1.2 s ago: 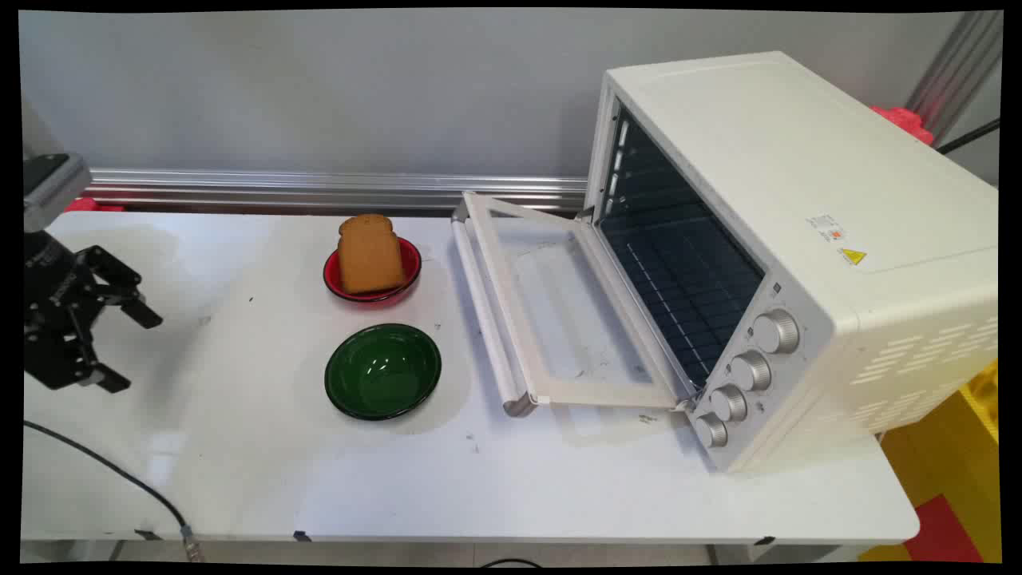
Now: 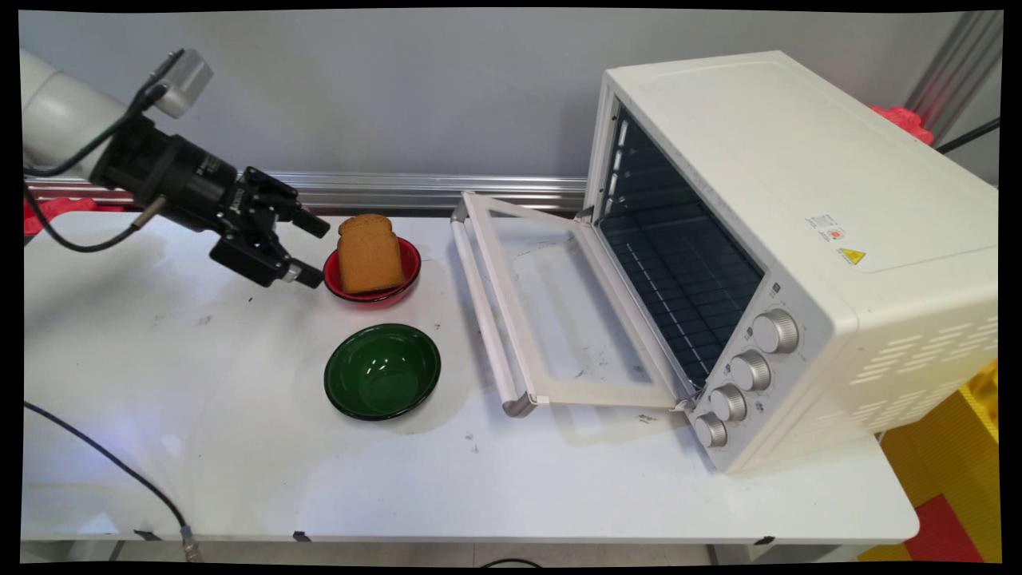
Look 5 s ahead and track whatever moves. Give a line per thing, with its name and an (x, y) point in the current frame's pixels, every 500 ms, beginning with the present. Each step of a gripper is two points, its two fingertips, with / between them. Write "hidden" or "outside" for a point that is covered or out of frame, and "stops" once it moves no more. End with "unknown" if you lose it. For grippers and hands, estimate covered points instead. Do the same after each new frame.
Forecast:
black robot gripper: (326, 230)/(318, 281) (353, 246)/(347, 282) (380, 262)/(375, 282) (407, 277)/(404, 284) (434, 295)/(430, 301) (460, 312)/(457, 318) (472, 318)/(469, 324) (479, 319)/(476, 326) (483, 318)/(480, 325) (488, 313)/(484, 319) (497, 299)/(494, 306)

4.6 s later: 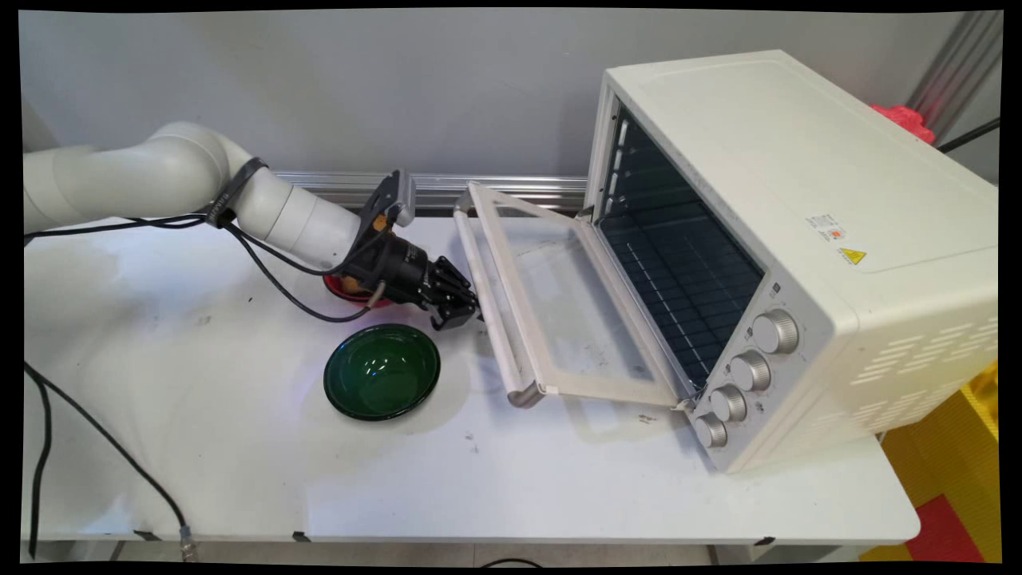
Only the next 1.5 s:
white oven door with glass window: (565, 297) (571, 288) (584, 277) (596, 266)
black robot gripper: (489, 311)/(485, 318) (499, 296)/(496, 303) (516, 274)/(513, 280) (533, 251)/(530, 257)

